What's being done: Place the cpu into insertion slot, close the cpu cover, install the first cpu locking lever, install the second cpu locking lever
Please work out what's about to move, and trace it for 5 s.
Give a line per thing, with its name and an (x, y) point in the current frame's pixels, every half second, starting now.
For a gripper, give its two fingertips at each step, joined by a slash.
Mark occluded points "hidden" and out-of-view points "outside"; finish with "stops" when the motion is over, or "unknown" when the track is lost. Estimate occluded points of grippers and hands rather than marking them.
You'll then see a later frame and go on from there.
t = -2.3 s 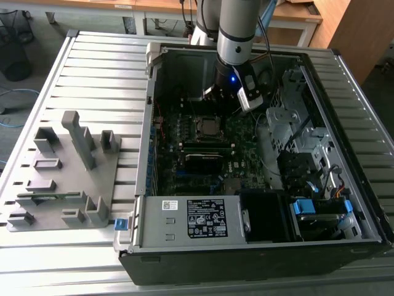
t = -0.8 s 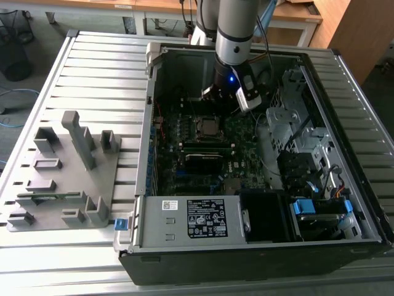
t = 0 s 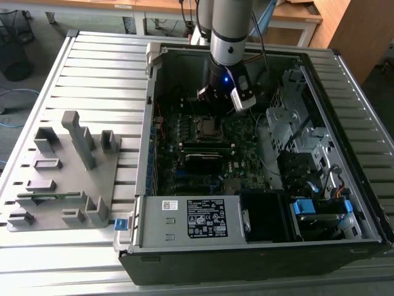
metal cpu locking lever: (218, 128) (216, 128) (215, 128) (214, 129) (213, 130) (211, 131) stops
black robot gripper: (215, 129)/(218, 129) (212, 129)/(215, 129) (210, 129)/(213, 129) (208, 129)/(211, 129) (205, 129)/(208, 129) (201, 129)/(204, 129) stops

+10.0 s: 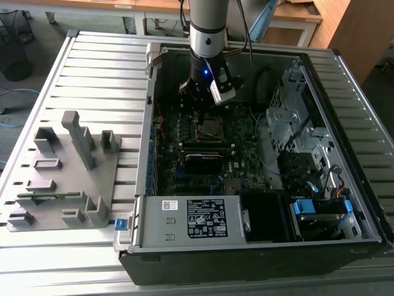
black robot gripper: (199, 125)/(202, 125) (199, 125)/(202, 125) (200, 125)/(203, 125) (203, 125)/(206, 125) (206, 125)/(209, 125) (208, 125)/(211, 125) (209, 126)/(212, 126) (209, 127)/(212, 127) stops

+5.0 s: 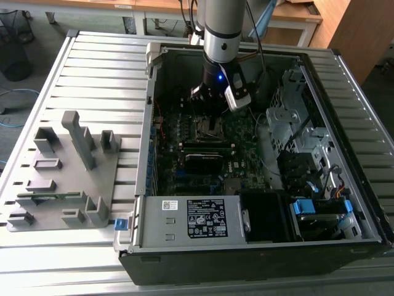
black robot gripper: (211, 129)/(214, 129) (210, 129)/(213, 129) (209, 129)/(212, 129) (208, 128)/(211, 128) (206, 128)/(209, 128) (203, 127)/(206, 127) (200, 127)/(203, 127) (198, 126)/(201, 126) stops

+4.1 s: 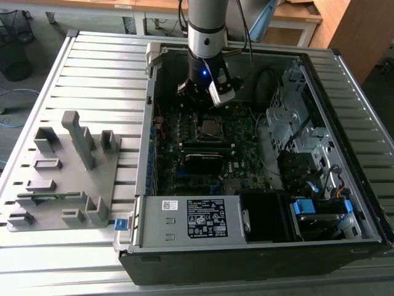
black robot gripper: (198, 126)/(201, 126) (197, 126)/(200, 126) (196, 126)/(199, 126) (195, 125)/(198, 125) (195, 123)/(198, 123) (193, 121)/(196, 121) (190, 121)/(193, 121) (187, 122)/(190, 122) stops

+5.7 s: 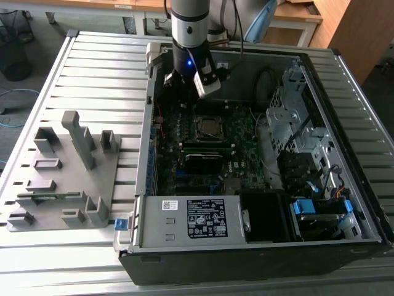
black robot gripper: (186, 118)/(189, 118) (186, 118)/(189, 118) (186, 118)/(189, 118) (186, 118)/(189, 118) (185, 118)/(188, 118) (183, 118)/(186, 118) (182, 119)/(185, 119) (180, 119)/(184, 119) (179, 119)/(182, 119) stops

